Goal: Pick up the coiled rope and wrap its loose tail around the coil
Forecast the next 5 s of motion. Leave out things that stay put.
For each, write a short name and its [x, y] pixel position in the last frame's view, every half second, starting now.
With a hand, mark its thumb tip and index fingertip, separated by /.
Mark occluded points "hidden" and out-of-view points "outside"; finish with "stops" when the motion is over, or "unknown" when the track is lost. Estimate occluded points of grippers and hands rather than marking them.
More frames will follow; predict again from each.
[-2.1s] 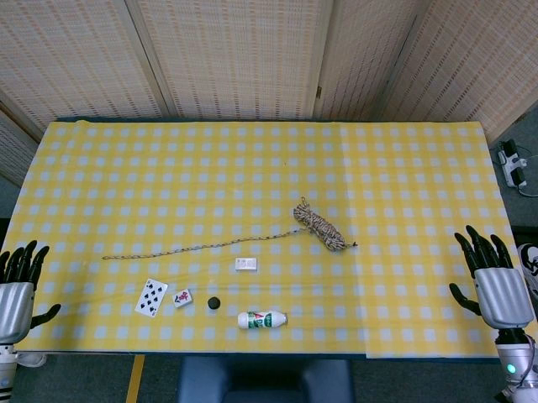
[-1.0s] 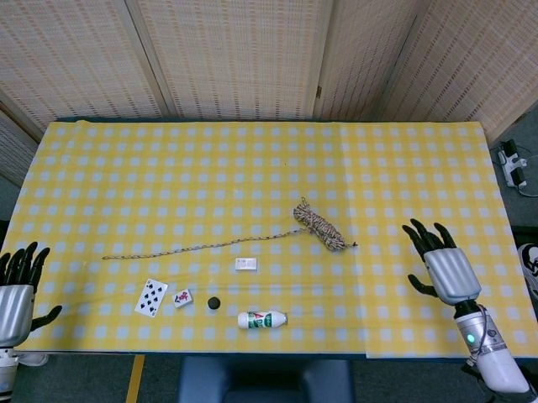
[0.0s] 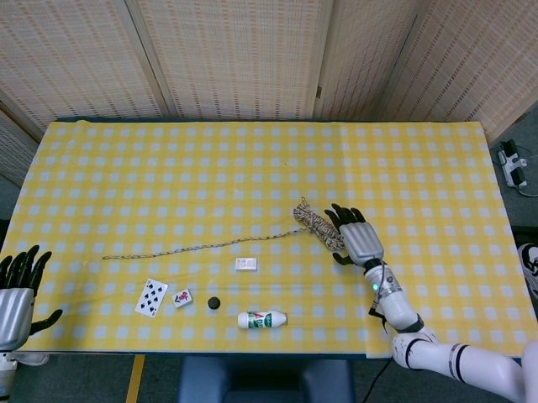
left robot hand: [61, 311]/[50, 252] [63, 309]/[55, 253] [64, 310]/[55, 255] [63, 310]/[55, 257] [68, 307]/[62, 254] [89, 288]/[88, 242] [119, 261]/[123, 237] [123, 258]/[125, 245] [131, 260]/[132, 250] [134, 259]/[134, 253] [135, 255]/[136, 250]
right robot hand: [334, 254]/[325, 211] [343, 234]/[339, 192] [337, 232]/[331, 195] [326, 238]/[317, 210] [325, 236]/[319, 218] [323, 237]/[320, 222] [319, 237]/[316, 221] [318, 238]/[314, 222] stops

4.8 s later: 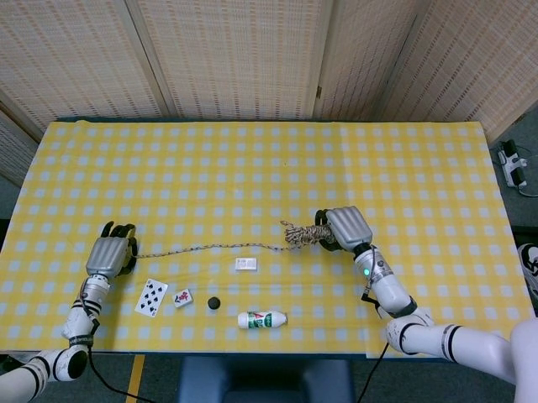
coiled speckled rope: [308, 235] [303, 238] [274, 270] [261, 273] [262, 258] [272, 222] [297, 203] [308, 209] [311, 218] [293, 244] [267, 281]
left robot hand: [134, 259]/[135, 254] [136, 249]/[137, 244] [170, 222]/[171, 217] [224, 238]/[227, 233] [251, 276]/[254, 270] [235, 286]/[238, 280] [201, 272]/[203, 266] [180, 254]/[182, 249] [174, 249]/[176, 244] [179, 243]/[181, 238] [204, 228]/[206, 223]
right robot hand: [320, 241]/[318, 225] [314, 243]/[312, 226] [288, 278]/[283, 259] [272, 281]/[268, 265] [269, 272]/[262, 255] [279, 241]/[282, 214] [301, 222]/[312, 202] [312, 227]/[321, 205] [315, 235]/[323, 213] [303, 259]/[300, 236] [282, 293]/[277, 271]

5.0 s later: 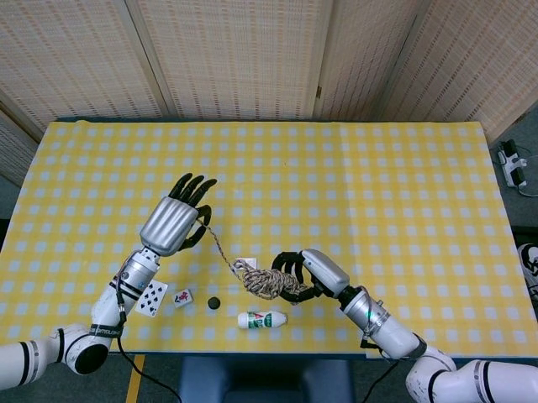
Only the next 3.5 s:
coiled speckled rope: [267, 281] [250, 293] [250, 283] [270, 227] [287, 220] [295, 218] [298, 223] [306, 228]
left robot hand: [204, 228]/[206, 223] [239, 239]/[241, 234] [251, 256]/[255, 250] [238, 269]/[240, 264] [218, 257]/[221, 253] [204, 250]/[209, 242] [169, 247]/[176, 225] [114, 253]/[118, 224]
right robot hand: [282, 293]/[277, 271] [263, 305]/[259, 284] [250, 290]/[257, 269] [272, 243]/[281, 225] [287, 237]/[298, 219] [296, 236]/[306, 217] [302, 240]/[309, 219] [311, 243]/[315, 221]

